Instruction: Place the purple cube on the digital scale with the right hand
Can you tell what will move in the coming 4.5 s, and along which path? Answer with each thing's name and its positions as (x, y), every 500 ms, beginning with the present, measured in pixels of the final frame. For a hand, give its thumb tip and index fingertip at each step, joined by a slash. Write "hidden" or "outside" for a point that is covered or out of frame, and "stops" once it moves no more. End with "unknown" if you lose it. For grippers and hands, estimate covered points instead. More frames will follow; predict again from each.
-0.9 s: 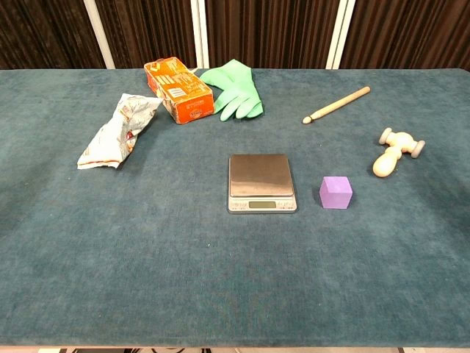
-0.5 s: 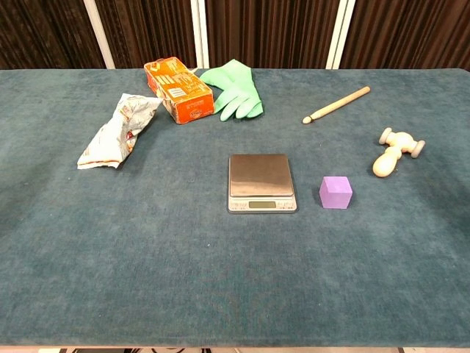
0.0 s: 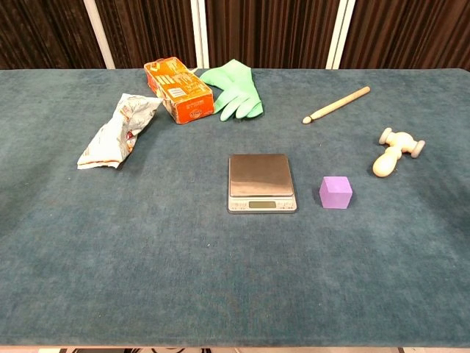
purple cube: (336, 192) (336, 192) (336, 192) (336, 192) (333, 190) (314, 178) (281, 166) (264, 171) stops
five-fingered robot hand: outside (469, 194)/(431, 122) (400, 203)/(373, 156) (358, 206)/(341, 174) (341, 201)/(331, 176) (318, 185)/(312, 164) (284, 173)/(278, 152) (273, 171)/(258, 133) (373, 145)/(352, 71) (466, 126)/(450, 35)

